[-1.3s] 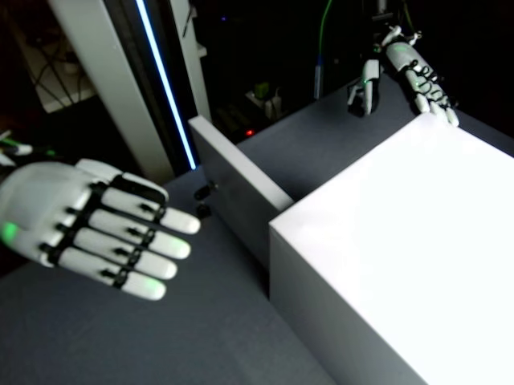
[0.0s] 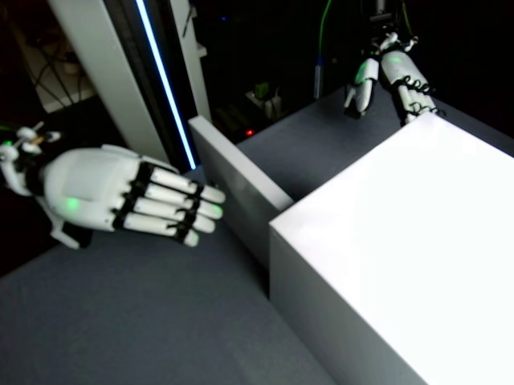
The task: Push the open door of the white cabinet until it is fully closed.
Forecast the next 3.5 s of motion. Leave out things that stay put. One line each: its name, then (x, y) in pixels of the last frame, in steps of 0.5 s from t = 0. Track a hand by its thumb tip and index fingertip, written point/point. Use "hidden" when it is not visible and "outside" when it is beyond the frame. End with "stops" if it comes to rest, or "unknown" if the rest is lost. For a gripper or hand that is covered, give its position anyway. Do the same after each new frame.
white cabinet door: (240, 194) (260, 188) (281, 181) (301, 175) (323, 175) hidden hidden hidden
left robot hand: (178, 179)/(222, 197) (199, 173)/(245, 185) (219, 168)/(267, 173) (239, 162)/(289, 161) (265, 159)/(309, 154) (284, 163)/(332, 157) (282, 159)/(334, 151) (244, 154)/(301, 147)
right robot hand: (359, 114)/(410, 125) (361, 113)/(414, 122) (363, 111)/(419, 120) (365, 110)/(423, 117) (367, 109)/(425, 117) (365, 110)/(424, 117) (365, 109)/(424, 117) (365, 108)/(429, 115)

